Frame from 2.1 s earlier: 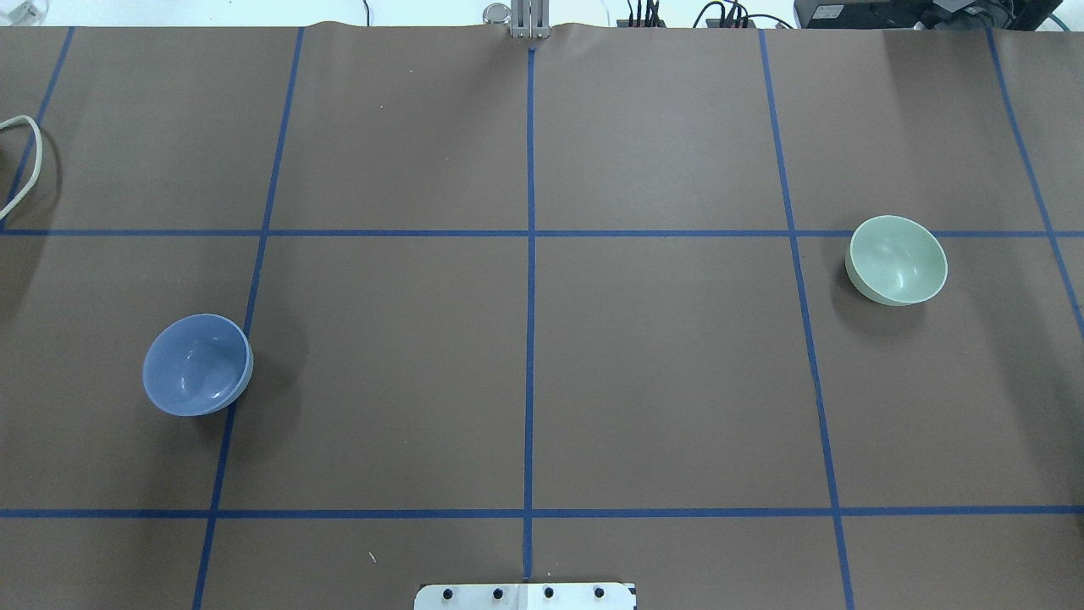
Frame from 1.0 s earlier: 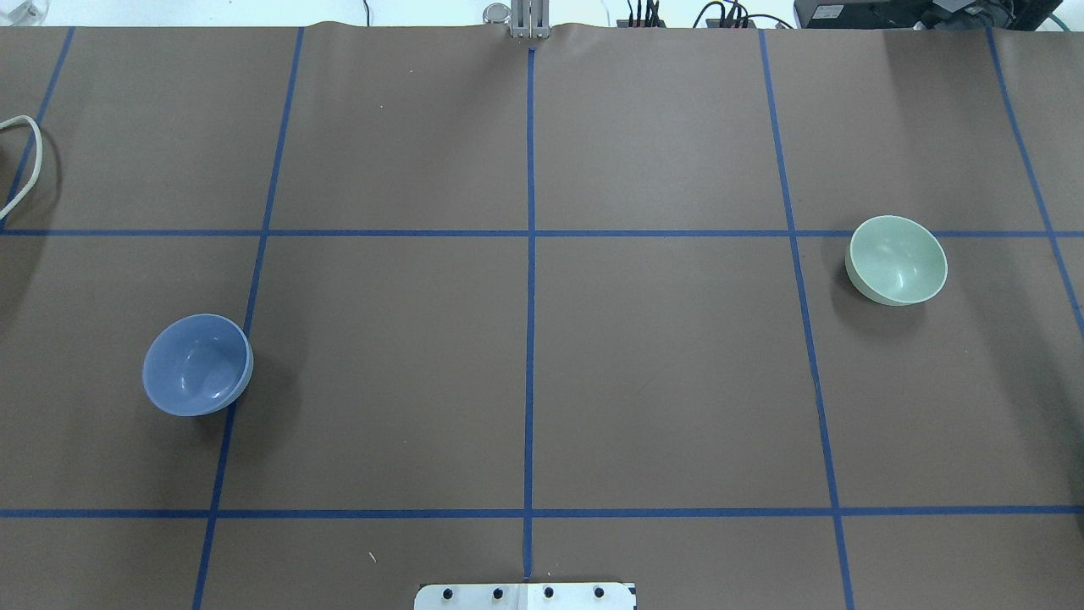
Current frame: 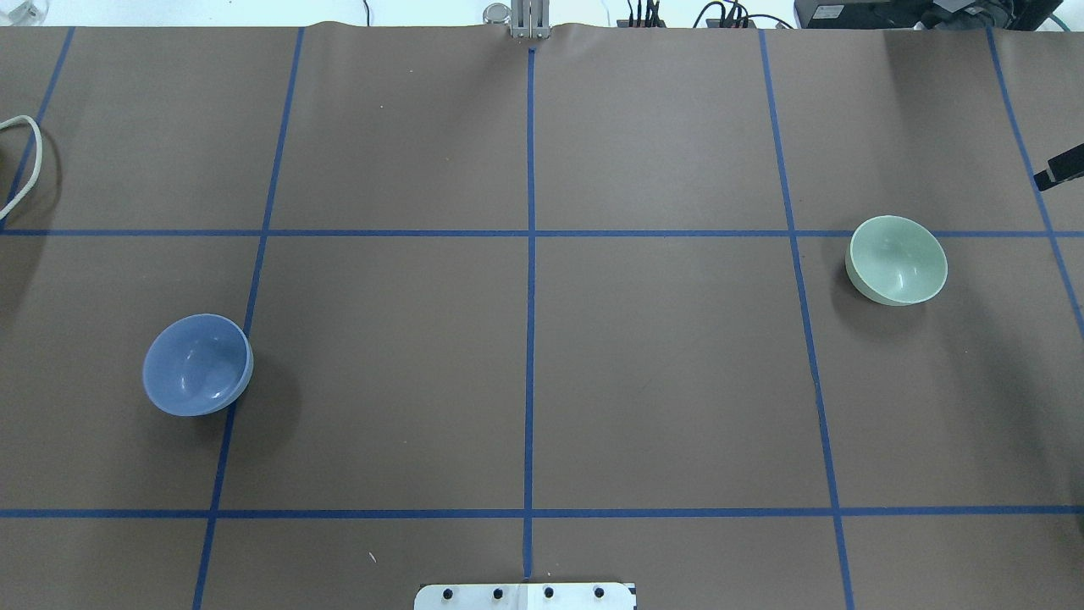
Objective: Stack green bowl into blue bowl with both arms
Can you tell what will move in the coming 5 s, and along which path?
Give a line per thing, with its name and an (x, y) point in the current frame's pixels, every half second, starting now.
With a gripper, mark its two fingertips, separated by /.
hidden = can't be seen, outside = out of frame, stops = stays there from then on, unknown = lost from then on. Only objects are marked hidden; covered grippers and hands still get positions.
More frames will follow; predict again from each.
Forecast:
blue bowl: (198, 364) (198, 364) (198, 364) (198, 364) (205, 360) (235, 340) (365, 308) (485, 297) (529, 309) stops
robot's left gripper: outside (11, 263)/(72, 273) (99, 321)/(153, 334) (140, 346)/(170, 356) (154, 348)/(179, 355) (193, 332)/(195, 332) (297, 291)/(299, 291) (447, 295)/(450, 295) (484, 312)/(487, 312) (481, 311)/(488, 311) (414, 258)/(472, 255)
robot's right gripper: (1043, 187)/outside (1016, 196)/(1075, 181) stops

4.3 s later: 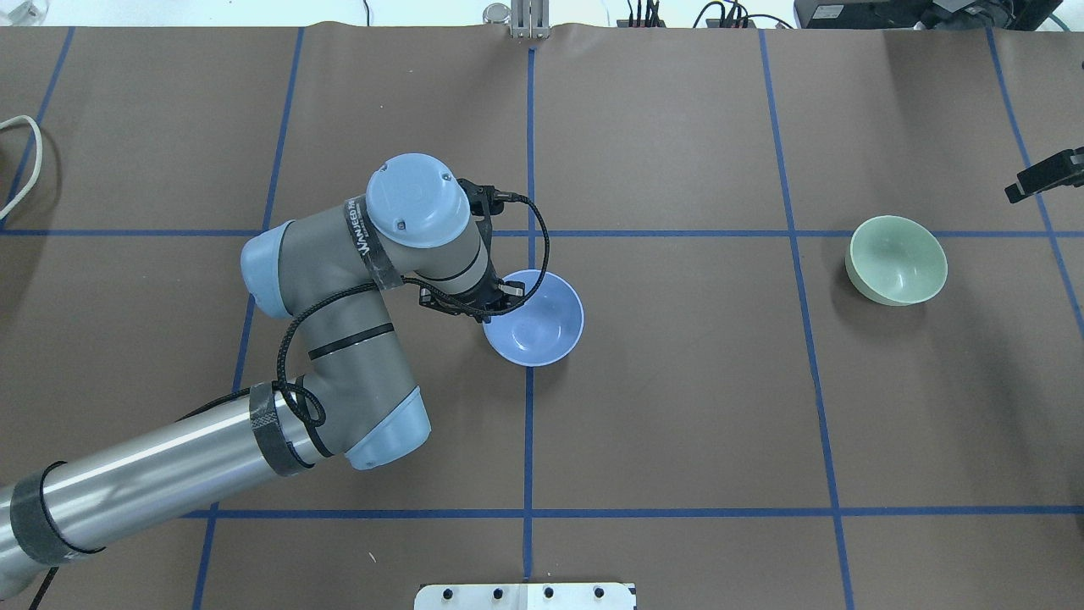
green bowl: (896, 261) (896, 261) (896, 261) (896, 261) (896, 261) (896, 261) (893, 253) (843, 230) (725, 214) (594, 262) (535, 293)
robot's left gripper: (485, 317)/(488, 317) (455, 287)/(492, 289) (307, 217)/(369, 211) (22, 169)/(85, 184) outside outside outside outside outside outside outside
robot's right gripper: (1011, 200)/(1068, 185) (1010, 200)/(1068, 185) (1005, 202)/(1062, 186) (981, 213)/(1035, 196) (928, 240)/(979, 223) (894, 267)/(939, 252) (923, 261)/(930, 259) (904, 221)/(906, 221) (754, 213)/(756, 213) (620, 267)/(623, 268) (580, 308)/(583, 308)

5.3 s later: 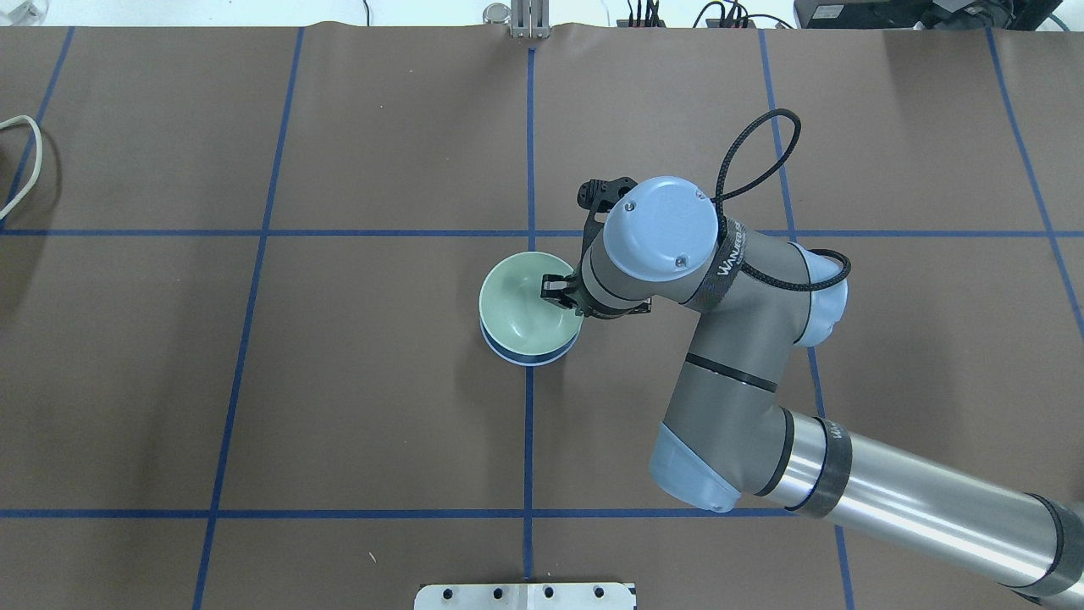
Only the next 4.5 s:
robot's right gripper: (582, 312)/(585, 312) (583, 318)/(586, 319) (578, 319)/(581, 320) (578, 321)/(581, 321) (568, 319)/(594, 322) (605, 260)/(669, 266) (841, 168)/(901, 157) (1075, 194)/outside outside outside

